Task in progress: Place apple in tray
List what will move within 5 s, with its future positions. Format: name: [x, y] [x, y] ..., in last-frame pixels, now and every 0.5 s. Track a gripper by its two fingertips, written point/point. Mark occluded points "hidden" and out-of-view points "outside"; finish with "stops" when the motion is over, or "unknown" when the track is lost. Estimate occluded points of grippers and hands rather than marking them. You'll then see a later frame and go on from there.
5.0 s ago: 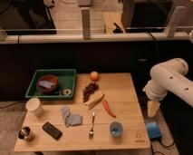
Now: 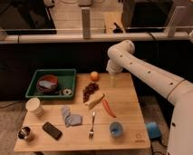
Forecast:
robot gripper: [113, 87]/[114, 82] [112, 87]/[112, 81] [110, 86]/[109, 80] [108, 86]/[107, 80] [107, 86]/[104, 79] [105, 86]/[102, 78] [104, 85]/[99, 77] [102, 85]/[97, 77] [100, 85]/[94, 76] [99, 84]/[92, 75] [98, 84]/[91, 76]

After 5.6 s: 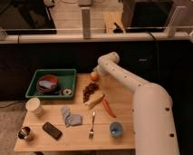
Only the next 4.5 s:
robot gripper: [103, 85]/[92, 73] [102, 85]/[92, 74] [102, 84]/[92, 74] [102, 84]/[92, 74] [101, 84]/[92, 75] [101, 83]/[92, 75] [100, 83]/[91, 75] [100, 82]/[91, 75] stops

